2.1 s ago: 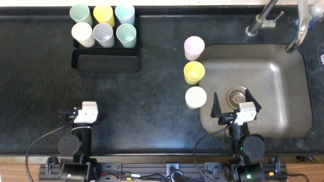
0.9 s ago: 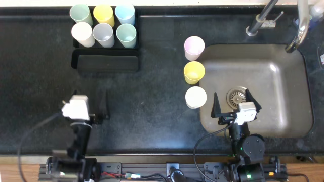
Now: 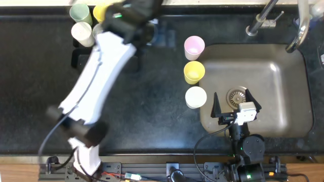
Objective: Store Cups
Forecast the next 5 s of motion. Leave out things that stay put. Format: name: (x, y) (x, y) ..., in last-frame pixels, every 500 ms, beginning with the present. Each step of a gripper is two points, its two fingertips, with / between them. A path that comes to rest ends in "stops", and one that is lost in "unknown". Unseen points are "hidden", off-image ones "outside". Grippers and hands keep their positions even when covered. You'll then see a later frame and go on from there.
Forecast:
pink cup: (194, 48) (194, 48) (193, 48) (185, 36) (151, 17) (68, 39) (72, 50) (79, 53) stops
left gripper: (147, 34)/(170, 39) (175, 40)/(191, 43) (180, 42)/(190, 45) (175, 34)/(178, 35) (139, 20)/(142, 21) (61, 43)/(63, 42) (65, 52)/(68, 51) (71, 54)/(74, 53) (74, 55)/(76, 54) (67, 52)/(77, 49) (92, 45)/(107, 43)

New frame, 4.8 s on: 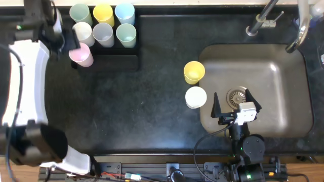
yellow cup: (194, 72) (194, 72) (194, 72) (194, 72) (193, 71) (164, 66) (116, 58) (99, 54) (101, 55) stops
left gripper: (62, 47)/(76, 42) (138, 43)/(154, 45) (167, 57)/(182, 61) (180, 66)/(193, 70) (182, 68)/(189, 71) (156, 65)/(158, 66) (108, 59)/(111, 60) (91, 56)/(94, 56) (93, 55)/(96, 56) (91, 55)/(98, 56) (84, 53)/(98, 55)

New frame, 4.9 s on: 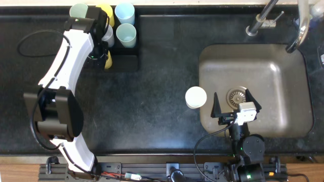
left gripper: (88, 55)/(99, 57) (67, 47)/(94, 48) (55, 49)/(95, 51) (80, 88)/(112, 93) (92, 92)/(120, 99) stops
right gripper: (215, 92)/(247, 89) (215, 92)/(247, 89) (215, 92)/(247, 89) (215, 92)/(247, 89) (215, 92)/(247, 89) (215, 92)/(247, 89) (215, 92)/(247, 89) (223, 81)/(260, 78) (215, 87)/(238, 81) (207, 92)/(216, 84) (199, 93)/(198, 90)

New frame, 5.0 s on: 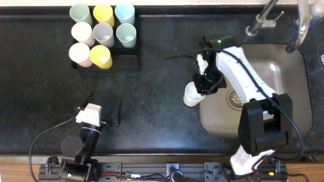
white cup: (194, 94) (174, 60) (146, 51) (131, 57) (129, 59) (128, 58) (124, 56) stops
right gripper: (199, 93)/(198, 90) (184, 62)/(183, 59) (153, 52)/(153, 49) (134, 56)/(136, 54) (133, 58)/(134, 56) (131, 59)/(133, 55) (127, 59)/(133, 52) (177, 57)/(182, 41) (216, 76)/(235, 62) (216, 94)/(250, 88) (211, 94)/(242, 88)

